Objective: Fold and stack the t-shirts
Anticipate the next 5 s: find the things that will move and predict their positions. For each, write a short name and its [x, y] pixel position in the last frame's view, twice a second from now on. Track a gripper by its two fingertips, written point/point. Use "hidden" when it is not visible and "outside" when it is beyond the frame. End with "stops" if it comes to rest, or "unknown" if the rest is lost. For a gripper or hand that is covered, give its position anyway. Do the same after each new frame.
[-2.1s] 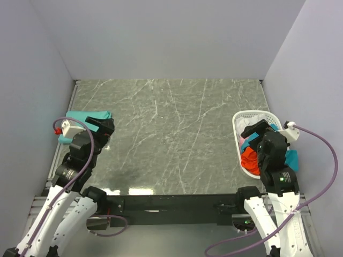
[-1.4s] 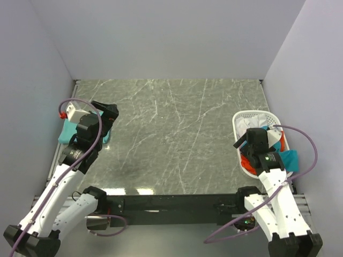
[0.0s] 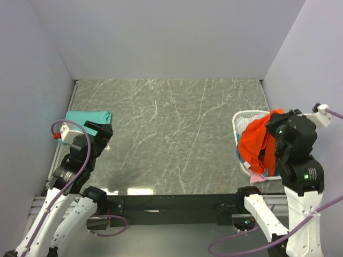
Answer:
orange t-shirt: [260, 142] [251, 119] [211, 110] [170, 100] [175, 122] [180, 140] [180, 138] [181, 136] [182, 133] [191, 131] [192, 122]
robot's left gripper: [100, 139]/[110, 125] [98, 142]/[109, 127] [99, 142]/[109, 127] [99, 145]/[110, 130] [109, 152]/[120, 137] [136, 156]/[149, 146] [152, 144]/[156, 141] [150, 138]/[150, 138] [136, 128]/[136, 128] [123, 111]/[123, 111] [129, 87]/[129, 87]
robot's right gripper: [273, 113]/[273, 113] [273, 82]/[273, 82] [242, 51]/[242, 51] [179, 70]/[179, 70] [201, 117]/[201, 117] [207, 124]/[207, 124] [208, 124]/[208, 124] [209, 123]/[209, 123] [223, 123]/[223, 123] [243, 110]/[243, 110] [224, 88]/[224, 88]

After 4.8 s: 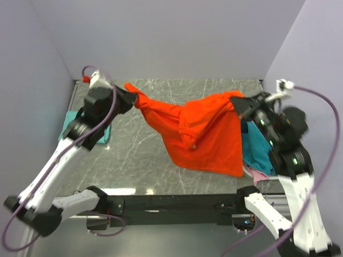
orange t-shirt: [199, 131] [176, 102] [160, 145] [161, 145] [162, 145] [162, 145] [165, 148] [173, 160] stops
robot's left gripper: [136, 94]/[136, 94] [119, 89]/[119, 89] [103, 132]/[115, 118] [138, 141]/[154, 134] [152, 149]/[169, 144] [133, 158]/[149, 149] [122, 158]/[137, 147] [116, 153]/[130, 140] [124, 134]/[139, 124] [127, 132]/[138, 125] [130, 129]/[137, 125]
robot's right gripper: [231, 96]/[231, 96] [214, 107]/[214, 107] [180, 154]/[194, 154] [200, 137]/[215, 142] [194, 135]/[208, 140] [170, 124]/[184, 126] [176, 147]/[190, 149] [184, 177]/[199, 179] [192, 154]/[209, 159] [196, 155]/[212, 159] [196, 156]/[212, 160]

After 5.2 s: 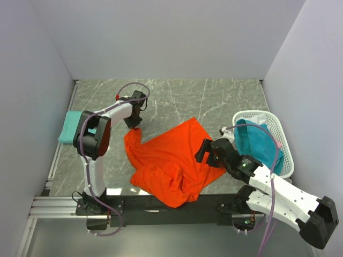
orange t-shirt: [174, 162] [175, 162] [176, 162] [176, 162] [176, 162] [176, 162] [176, 159] [176, 154] [175, 146] [170, 146] [163, 152]
robot's left gripper: [133, 128]/[133, 128] [129, 134]/[129, 134] [121, 138]/[121, 138] [118, 143]/[118, 143] [119, 145]/[119, 145] [119, 145]/[119, 145] [118, 142]/[118, 142] [112, 114]/[112, 114] [76, 91]/[76, 91] [16, 97]/[16, 97] [120, 63]/[120, 63]
robot's right gripper: [196, 155]/[212, 159] [198, 150]/[214, 155] [194, 124]/[211, 130] [185, 106]/[198, 109] [187, 113]/[198, 114] [190, 119]/[195, 120] [197, 119]/[197, 119] [220, 93]/[220, 93] [267, 90]/[267, 90] [287, 106]/[287, 106] [229, 83]/[229, 83]

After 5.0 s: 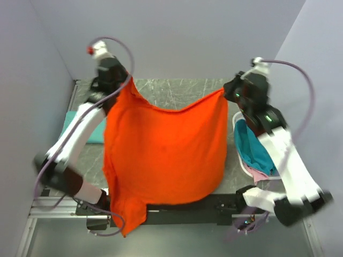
orange t-shirt: [162, 153] [162, 153] [161, 154] [161, 154] [163, 154] [165, 153] [165, 153] [168, 152] stops
robot's left gripper: [123, 68]/[123, 68] [128, 98]/[143, 93] [121, 113]/[137, 106] [122, 132]/[137, 123] [119, 133]/[134, 123] [112, 140]/[126, 128] [107, 146]/[121, 134] [108, 151]/[122, 138] [111, 156]/[124, 145] [117, 139]/[127, 130] [125, 128]/[125, 128]
robot's right gripper: [226, 85]/[226, 85] [208, 95]/[221, 99] [194, 113]/[209, 115] [188, 131]/[202, 132] [202, 128]/[215, 133] [192, 126]/[207, 128] [164, 133]/[177, 133] [181, 133]/[194, 135] [185, 133]/[198, 135] stops

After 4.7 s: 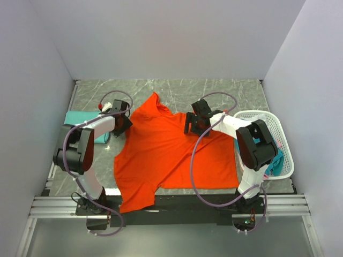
robot's left gripper: [119, 134]/[128, 127] [124, 128]/[124, 128] [116, 129]/[116, 129] [106, 131]/[116, 122] [123, 119]/[138, 110] [147, 115]/[161, 108] [152, 111]/[165, 104] [161, 102]/[173, 95] [156, 99]/[169, 92] [141, 106]/[155, 100] [138, 107]/[151, 100]
robot's right gripper: [186, 133]/[199, 136] [185, 134]/[199, 136] [184, 135]/[197, 137] [184, 124]/[199, 126] [196, 118]/[211, 122] [199, 124]/[214, 128] [199, 124]/[214, 128] [200, 124]/[215, 128] [201, 122]/[215, 126] [201, 110]/[215, 115] [202, 110]/[215, 115]

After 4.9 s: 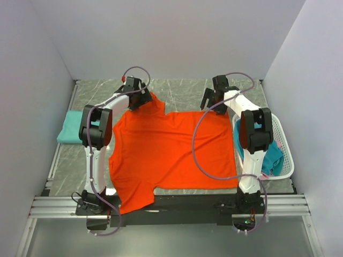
orange t-shirt: [168, 151] [166, 147] [163, 142] [163, 141] stops
robot's left gripper: [138, 108]/[151, 101] [135, 103]/[148, 95] [137, 97]/[149, 89] [136, 97]/[148, 89] [122, 113]/[137, 104] [109, 140]/[124, 129] stops
robot's right gripper: [202, 109]/[216, 114] [199, 108]/[212, 113] [199, 100]/[211, 105] [202, 97]/[214, 102] [202, 119]/[216, 123] [201, 118]/[215, 122] [203, 111]/[215, 115] [204, 108]/[216, 113] [206, 107]/[218, 112] [207, 127]/[220, 131] [203, 121]/[217, 125]

